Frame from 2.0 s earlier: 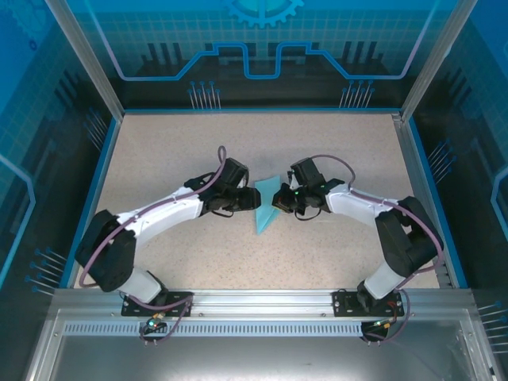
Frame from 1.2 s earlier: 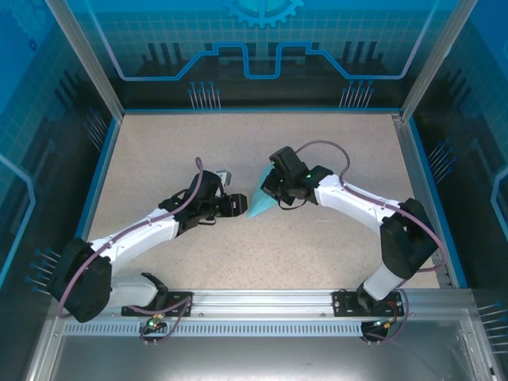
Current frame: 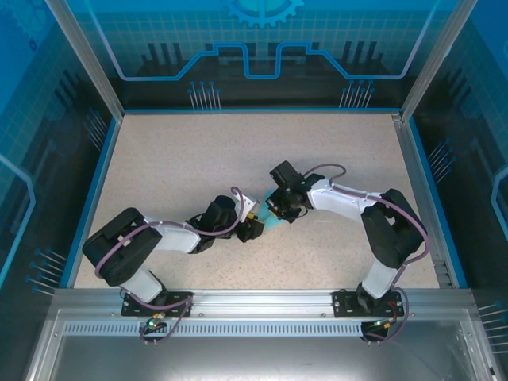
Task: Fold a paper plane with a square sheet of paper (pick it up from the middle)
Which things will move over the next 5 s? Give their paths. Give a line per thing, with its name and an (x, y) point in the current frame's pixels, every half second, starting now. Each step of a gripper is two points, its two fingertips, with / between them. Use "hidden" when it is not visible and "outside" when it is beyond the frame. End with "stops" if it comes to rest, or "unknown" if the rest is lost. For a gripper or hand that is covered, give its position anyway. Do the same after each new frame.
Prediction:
robot's left gripper: (257, 219)/(264, 225) (259, 220)/(264, 225) (258, 220)/(262, 223) (259, 221)/(260, 221) (257, 223)/(257, 223) (254, 216)/(254, 216) (252, 217)/(252, 217) (251, 220)/(253, 219) (253, 221)/(257, 219) (254, 222)/(258, 221) (247, 215)/(253, 213)
robot's right gripper: (274, 213)/(274, 213) (272, 214)/(272, 214) (272, 214)/(272, 214) (266, 207)/(275, 216) (270, 201)/(284, 209) (265, 207)/(275, 212) (261, 209)/(270, 215) stops

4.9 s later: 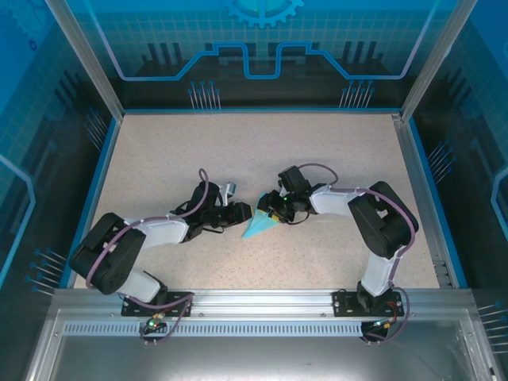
robot's left gripper: (247, 215)/(253, 213) (256, 216)/(259, 214) (256, 220)/(257, 220) (255, 221)/(256, 221) (255, 221)/(256, 221) (254, 221)/(254, 221) (254, 221)/(254, 221) (254, 220)/(255, 220) (259, 213)/(260, 213) (257, 217)/(257, 217) (256, 217)/(257, 217)

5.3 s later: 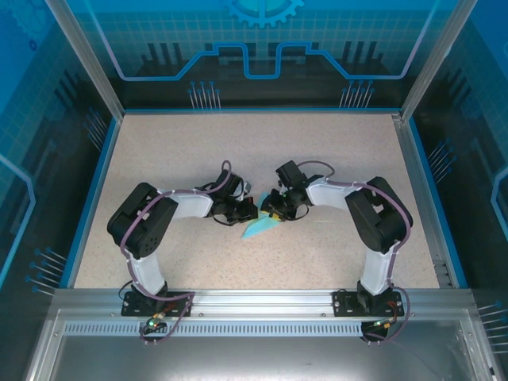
robot's right gripper: (264, 213)/(271, 217) (271, 208)/(273, 209) (265, 215)/(265, 215) (267, 212)/(268, 212) (264, 209)/(265, 209) (269, 206)/(270, 206) (287, 186)/(287, 186) (263, 212)/(263, 212) stops

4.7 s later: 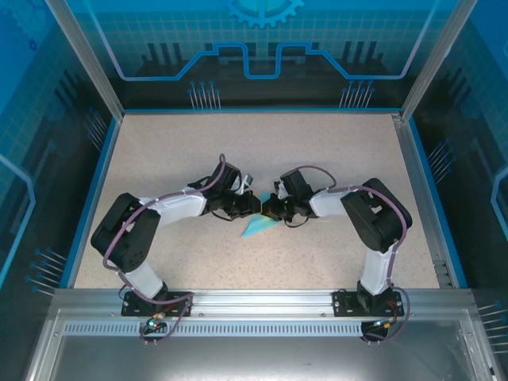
robot's left gripper: (259, 212)/(261, 211) (257, 224)/(258, 223) (254, 225)/(256, 225) (253, 226)/(254, 225) (252, 226)/(253, 226) (252, 226)/(252, 226) (251, 226)/(252, 226) (254, 223)/(255, 222) (253, 226)/(255, 226) (252, 227)/(254, 227) (249, 230)/(251, 230)

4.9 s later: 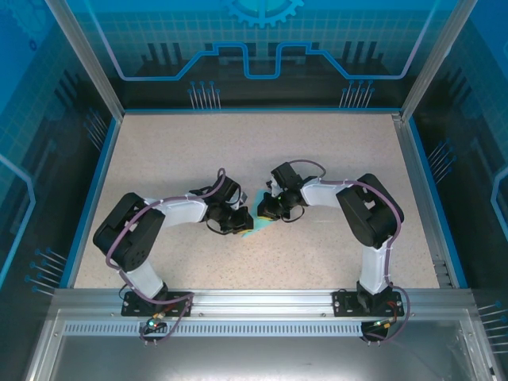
robot's right gripper: (259, 217)/(260, 217) (259, 217)/(260, 218) (259, 217)/(260, 218) (258, 218)/(259, 218) (258, 217)/(259, 218) (257, 217)/(259, 218) (256, 212)/(259, 213) (250, 221)/(251, 222) stops

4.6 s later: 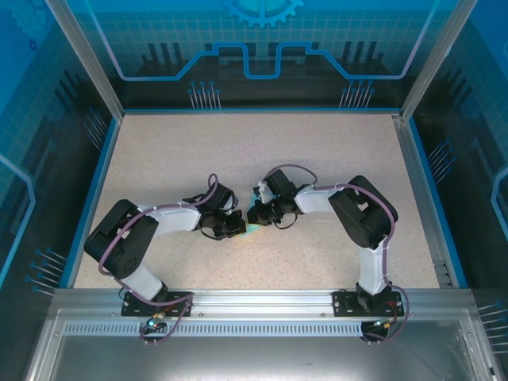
robot's left gripper: (243, 232)/(244, 232) (243, 232)/(243, 232) (243, 233)/(243, 233) (243, 233)/(243, 233) (243, 233)/(243, 233) (243, 233)/(243, 233) (243, 233)/(243, 233) (243, 233)/(243, 233) (243, 233)/(243, 233) (242, 233)/(242, 233) (228, 215)/(243, 209)
robot's right gripper: (248, 223)/(248, 223) (248, 224)/(249, 225) (249, 222)/(250, 222) (260, 205)/(260, 205) (273, 187)/(273, 188) (247, 214)/(247, 214) (249, 222)/(249, 222) (250, 221)/(250, 221) (263, 201)/(263, 201) (275, 187)/(276, 187) (265, 201)/(273, 204)

